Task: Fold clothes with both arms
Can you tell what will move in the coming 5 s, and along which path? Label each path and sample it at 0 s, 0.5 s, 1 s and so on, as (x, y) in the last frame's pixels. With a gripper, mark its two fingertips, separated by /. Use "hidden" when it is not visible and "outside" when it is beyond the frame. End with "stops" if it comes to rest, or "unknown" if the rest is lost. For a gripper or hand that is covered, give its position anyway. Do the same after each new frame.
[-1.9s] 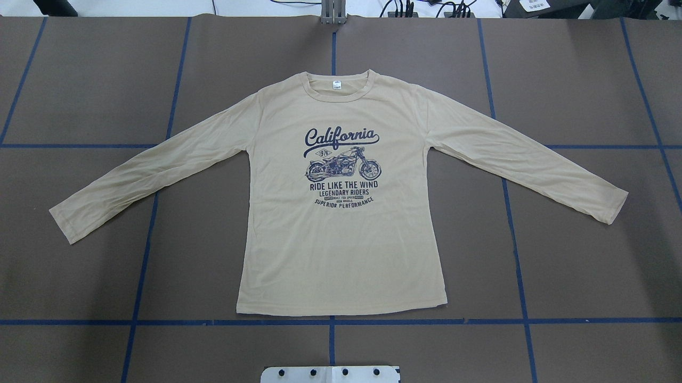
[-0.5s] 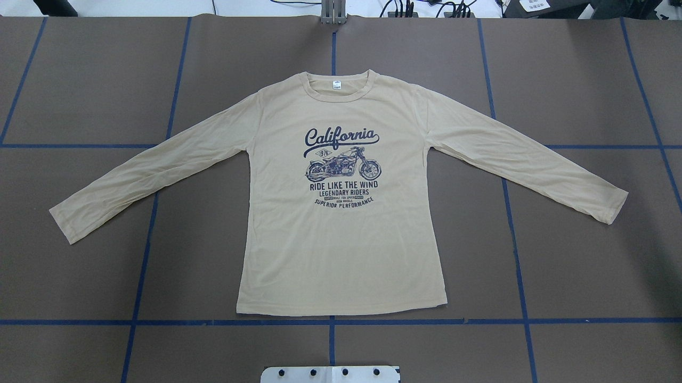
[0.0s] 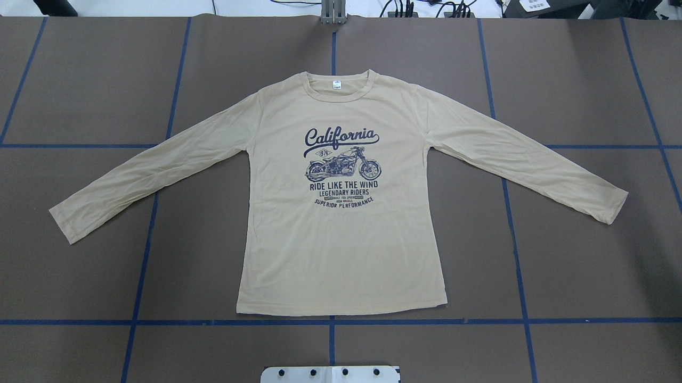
robot's right gripper: outside (655, 154)/outside (637, 187)/(672, 182) (619, 193)/(648, 190) (604, 190)/(626, 187) (605, 191)/(627, 188) (608, 191)/(629, 189) (609, 193)/(629, 191) (609, 196)/(628, 194) (613, 194)/(617, 194) (605, 182)/(605, 182)

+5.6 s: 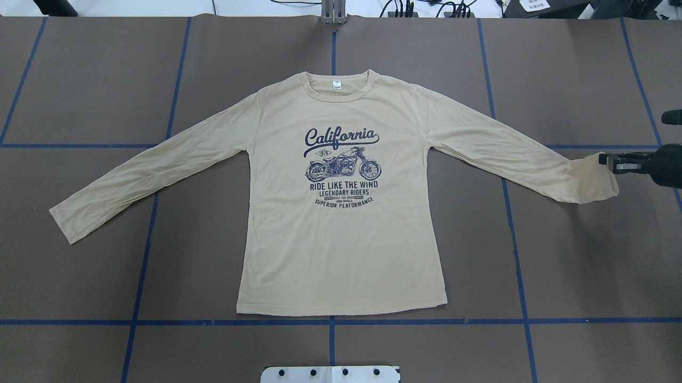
beige long-sleeve shirt: (337, 189) (323, 189) (314, 192) stops
robot's left gripper: outside outside outside outside outside outside outside outside outside/(5, 173) outside/(27, 189) (39, 184)/(64, 187)
robot's right gripper: (577, 126)/(577, 126) (469, 66)/(470, 66) (356, 56)/(357, 56) (263, 70)/(263, 70) (229, 86)/(232, 86) (197, 77)/(232, 84) (233, 52)/(280, 58) (363, 61)/(410, 57) (525, 98)/(570, 83) (647, 145)/outside (674, 156)/outside

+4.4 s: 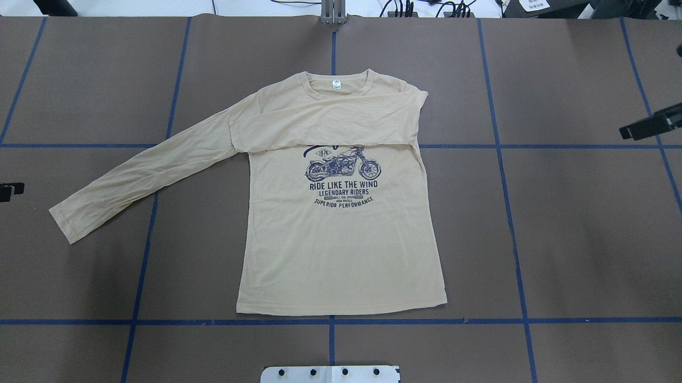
beige long-sleeve shirt: (310, 195) (310, 195) (310, 195) (310, 195) (310, 195) (310, 195) (310, 195) (310, 195) (312, 195) (321, 193) (329, 193)
robot's left gripper: outside/(21, 188) (24, 182)/(53, 186) (52, 189)/(69, 191) (47, 199)/(63, 200) (47, 207)/(62, 209) (47, 209)/(62, 211) (50, 210)/(59, 211) (58, 208)/(59, 208) (73, 204)/(74, 204) (152, 157)/(153, 157) (236, 112)/(236, 112)
robot's right gripper: (620, 132)/(661, 116) (673, 156)/outside stops

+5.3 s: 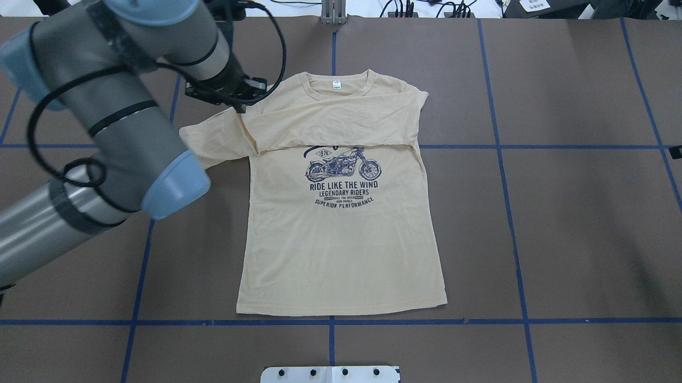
robot's left gripper: (311, 75)/(311, 75) (381, 62)/(381, 62) (416, 90)/(424, 86) (423, 98)/(463, 82) (361, 119)/(405, 113) (243, 159)/(285, 163) (170, 191)/(213, 197) (196, 269)/(238, 269) (217, 311)/(252, 308) (228, 312)/(254, 310) (230, 311)/(252, 309)
robot's right gripper: (672, 153)/outside (672, 153)/outside (672, 153)/outside (669, 151)/outside (635, 144)/(676, 134) (543, 168)/(584, 164) (498, 221)/(544, 219) (472, 253)/(518, 251) stops

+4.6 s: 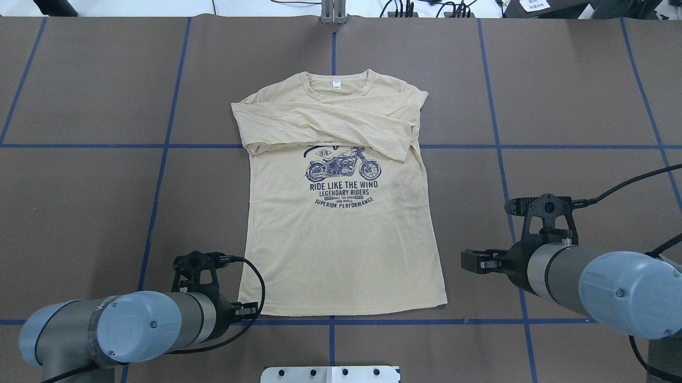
robot's left gripper: (229, 312)/(253, 310) (229, 310)/(251, 308) (230, 310)/(249, 308) (237, 309)/(255, 307) (240, 306)/(254, 305) (246, 297)/(247, 297) stops
robot's right gripper: (468, 255)/(514, 253) (467, 255)/(514, 253) (466, 255)/(513, 253) (465, 255)/(512, 253) (465, 255)/(512, 253) (460, 257)/(506, 255) (425, 274)/(468, 275) (424, 298)/(450, 298) (429, 300)/(450, 299) (431, 301)/(450, 300) (434, 300)/(436, 300)

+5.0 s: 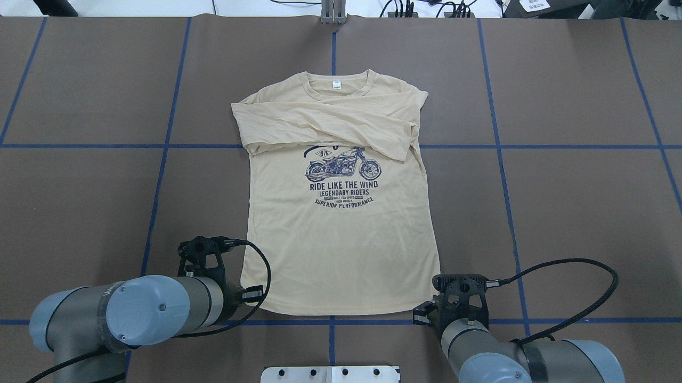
beige long-sleeve shirt: (339, 196) (339, 196) (334, 241) (330, 271) (326, 256) (325, 233) (324, 216) stops
robot's left gripper: (247, 295)/(248, 295) (249, 295)/(250, 295) (236, 325)/(238, 325) outside (250, 295)/(251, 295) (236, 228)/(237, 228) (229, 195)/(230, 194) (230, 173)/(231, 173) (231, 171)/(232, 171) (220, 167)/(246, 164) (210, 211)/(252, 212)
robot's right gripper: (434, 300)/(436, 300) (430, 291)/(431, 291) (434, 322)/(434, 322) (442, 366)/(442, 366) (412, 289)/(412, 289) (414, 213)/(414, 213) (410, 174)/(410, 174) (404, 161)/(404, 161) (409, 165)/(409, 165) (396, 158)/(421, 161) (399, 156)/(441, 158)

